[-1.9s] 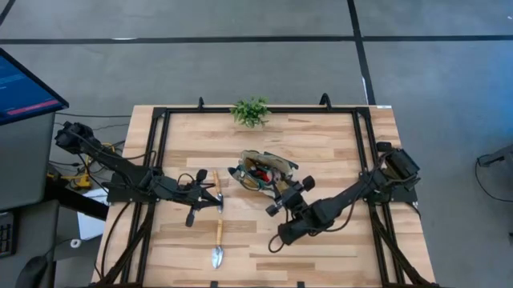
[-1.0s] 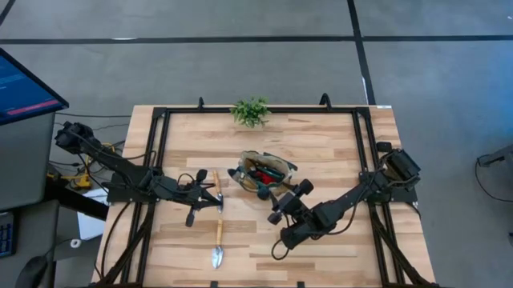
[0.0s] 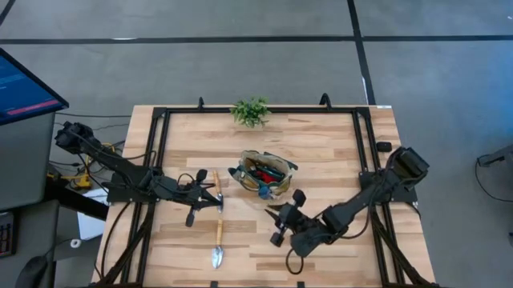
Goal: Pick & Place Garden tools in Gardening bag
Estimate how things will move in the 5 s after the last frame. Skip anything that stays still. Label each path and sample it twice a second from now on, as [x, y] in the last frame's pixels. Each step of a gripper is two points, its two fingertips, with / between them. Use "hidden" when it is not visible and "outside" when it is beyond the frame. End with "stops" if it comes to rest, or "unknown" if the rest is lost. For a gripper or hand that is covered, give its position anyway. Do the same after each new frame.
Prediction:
robot's right gripper: [266, 209]/[268, 206] [259, 209]/[259, 209] [259, 200]/[259, 200] [264, 196]/[264, 196] [273, 193]/[273, 193] [286, 187]/[286, 187] [291, 201]/[291, 201] [293, 206]/[293, 206] [275, 205]/[275, 205] [261, 203]/[261, 203] [251, 203]/[251, 203]

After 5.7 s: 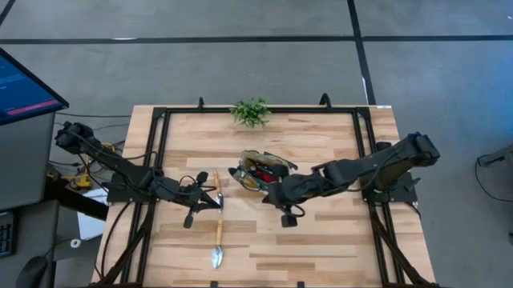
robot's left gripper: [220, 207]/[220, 207] [220, 207]/[220, 207] [215, 195]/[215, 195] [217, 184]/[217, 184] [222, 177]/[222, 177] [220, 182]/[220, 182] [214, 186]/[214, 186] [213, 192]/[213, 192] [211, 198]/[211, 205] [211, 193]/[212, 202] [206, 191]/[209, 200]
robot's right gripper: [263, 202]/[263, 202] [279, 201]/[279, 201] [287, 206]/[287, 206] [291, 215]/[291, 215] stops

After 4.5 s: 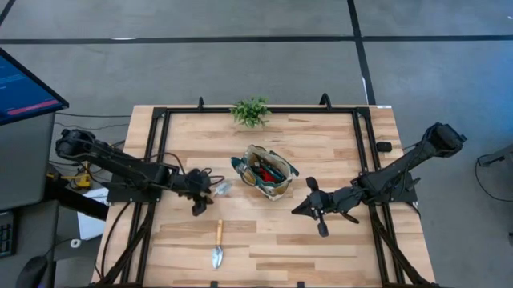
narrow wooden-handled trowel: [215, 194] [213, 194] [214, 194] [215, 195] [218, 198] [221, 201] [228, 199] [240, 190] [250, 181] [249, 176] [249, 175]
robot's left gripper: [211, 193]/[212, 202] [206, 191]/[209, 200] [203, 191]/[207, 200] [206, 193]/[207, 196] [208, 195]/[209, 197] [217, 200]/[217, 202] [223, 204]/[222, 206] [241, 196]/[241, 199] [244, 179]/[245, 181] [245, 172]/[245, 174] [244, 172]/[245, 175]
robot's right gripper: [292, 212]/[292, 212] [292, 212]/[292, 212] [292, 212]/[292, 212] [292, 212]/[292, 212] [292, 212]/[292, 212] [292, 213]/[292, 213] [291, 213]/[291, 213] [285, 197]/[285, 197] [282, 187]/[282, 187] [264, 182]/[265, 178] [260, 182]/[262, 171]

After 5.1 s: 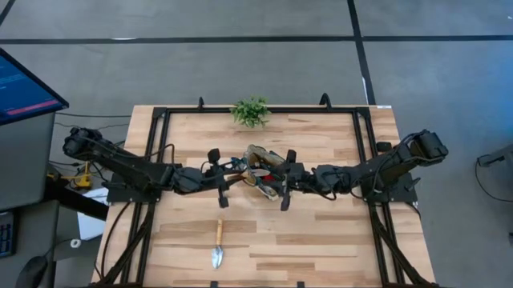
narrow wooden-handled trowel: [249, 175] [250, 176] [256, 176] [276, 183] [292, 201] [289, 189] [289, 184] [283, 185] stops
robot's left gripper: [244, 172]/[245, 175] [244, 173]/[245, 175] [244, 170]/[245, 176] [238, 164]/[239, 171] [231, 163]/[233, 170] [231, 163]/[233, 170] [231, 163]/[233, 170] [231, 163]/[233, 170] [231, 163]/[233, 170] [231, 163]/[233, 170] [225, 201]/[224, 207]
robot's right gripper: [259, 180]/[261, 171] [261, 175]/[261, 174] [272, 174]/[272, 174] [294, 179]/[294, 179] [308, 193]/[308, 193] [304, 181]/[304, 181] [302, 177]/[302, 177] [290, 186]/[290, 186] [290, 181]/[291, 177] [296, 189]/[296, 183] [284, 226]/[283, 221]

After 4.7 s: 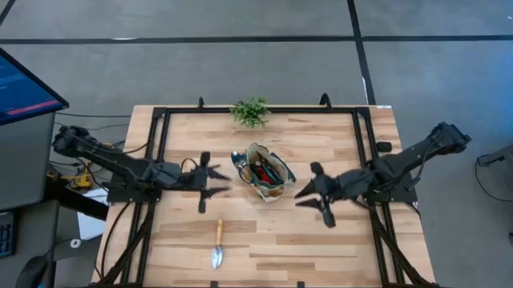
wide wooden-handled trowel: [218, 245] [218, 245] [218, 245] [218, 245] [224, 244] [227, 245] [227, 247] [226, 247] [227, 243] [229, 236] [237, 227]
robot's left gripper: [232, 179]/[232, 186] [220, 217]/[219, 221] [216, 238]/[216, 238] [215, 240]/[215, 240] [231, 231]/[231, 231] [235, 228]/[235, 228] [219, 250]/[219, 250] [215, 250]/[215, 250] [224, 260]/[224, 260] [243, 237]/[243, 237] [248, 235]/[248, 235]
robot's right gripper: [295, 204]/[294, 198] [278, 234]/[277, 229] [274, 238]/[273, 233] [274, 238]/[273, 234] [277, 244]/[276, 239] [275, 243]/[274, 238] [265, 249]/[265, 244] stops

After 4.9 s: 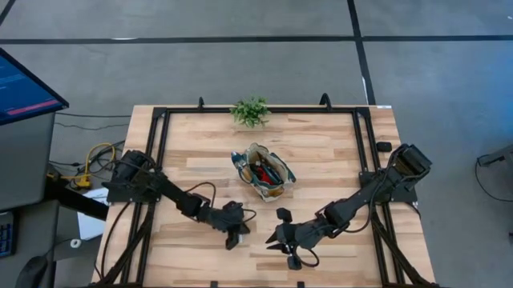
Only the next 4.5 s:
narrow wooden-handled trowel: [281, 187] [281, 187] [281, 187] [281, 187] [281, 187] [281, 187] [280, 187] [278, 188] [272, 189] [266, 190]
small round blue item: [263, 190] [263, 190] [263, 190] [263, 190] [263, 190] [263, 190] [263, 189] [261, 187] [256, 185] [250, 183]
robot's left gripper: [248, 233]/[248, 233] [243, 243]/[243, 244] [238, 240]/[238, 240] [231, 227]/[231, 228] [236, 205]/[236, 205] [240, 185]/[240, 185] [246, 177]/[246, 178] [245, 171]/[245, 171] [241, 158]/[242, 158] [242, 152]/[242, 152]
robot's right gripper: [267, 248]/[266, 244] [267, 251]/[266, 247] [270, 251]/[270, 247] [276, 249]/[277, 244] [294, 221]/[294, 220] [295, 205]/[295, 205] [313, 187]/[313, 187] [299, 173]/[299, 173] [284, 174]/[284, 174] [271, 180]/[271, 180]

